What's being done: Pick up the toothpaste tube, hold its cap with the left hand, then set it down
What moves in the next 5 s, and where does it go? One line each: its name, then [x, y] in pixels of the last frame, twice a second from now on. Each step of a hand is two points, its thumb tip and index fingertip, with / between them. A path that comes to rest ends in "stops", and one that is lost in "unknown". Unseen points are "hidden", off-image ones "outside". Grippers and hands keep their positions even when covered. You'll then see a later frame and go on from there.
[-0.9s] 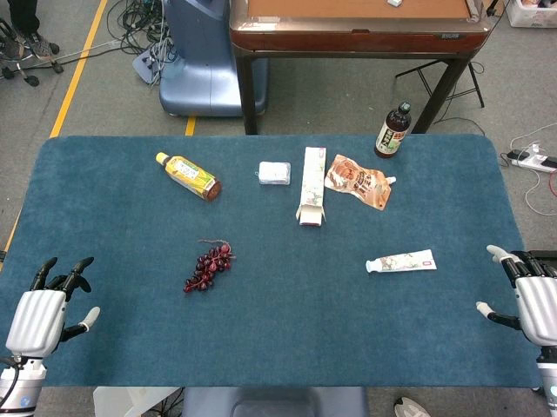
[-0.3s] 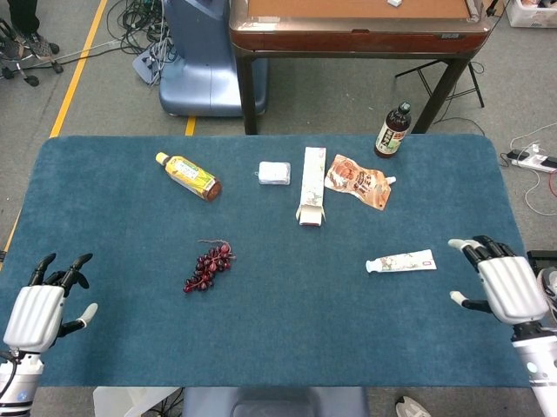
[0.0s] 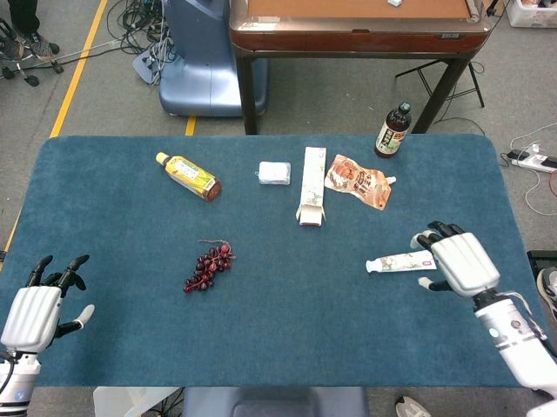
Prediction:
white toothpaste tube: [402, 262] [402, 262] [402, 262] [402, 262] [403, 262] [399, 264] [377, 255] [342, 243] [307, 247] [290, 251] [285, 252]
left robot hand: [92, 306]/[88, 256] [85, 314]/[80, 264] [85, 317]/[80, 267] [83, 318]/[77, 268] [81, 319]/[75, 269] [83, 319]/[78, 268] [102, 306]/[105, 255] [135, 291]/[153, 242] [175, 286]/[204, 244] [201, 291]/[239, 255] [211, 295]/[254, 263]
right robot hand: [419, 281]/[412, 244] [400, 275]/[391, 242] [398, 276]/[389, 246] [393, 276]/[386, 248] [392, 273]/[387, 250] [390, 270]/[385, 251] [370, 259]/[363, 240] [339, 249]/[326, 231] [308, 255]/[290, 237] [292, 259]/[273, 242] [287, 261]/[268, 243]

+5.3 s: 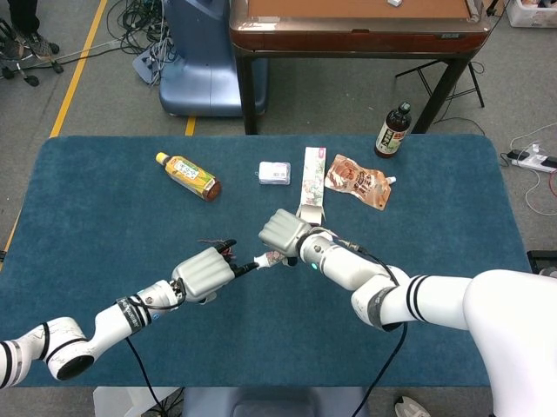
white toothpaste tube: [284, 253] [283, 253] [283, 253] [282, 253] [281, 253] [280, 254] [280, 253] [293, 256] [310, 258] [308, 243] [306, 231]
left robot hand: [215, 295]/[259, 264] [214, 294]/[258, 262] [213, 293]/[257, 261] [212, 293]/[255, 261] [210, 293]/[252, 261] [208, 293]/[249, 261] [207, 292]/[247, 260] [195, 290]/[232, 254] [172, 291]/[205, 249] [152, 295]/[179, 249] [123, 293]/[136, 241]
right robot hand: [285, 262]/[266, 244] [284, 262]/[266, 244] [283, 262]/[265, 244] [282, 262]/[264, 243] [281, 262]/[262, 243] [280, 261]/[262, 243] [281, 260]/[263, 241] [294, 262]/[279, 241] [312, 264]/[297, 242] [330, 255]/[311, 223] [385, 250]/[370, 202]

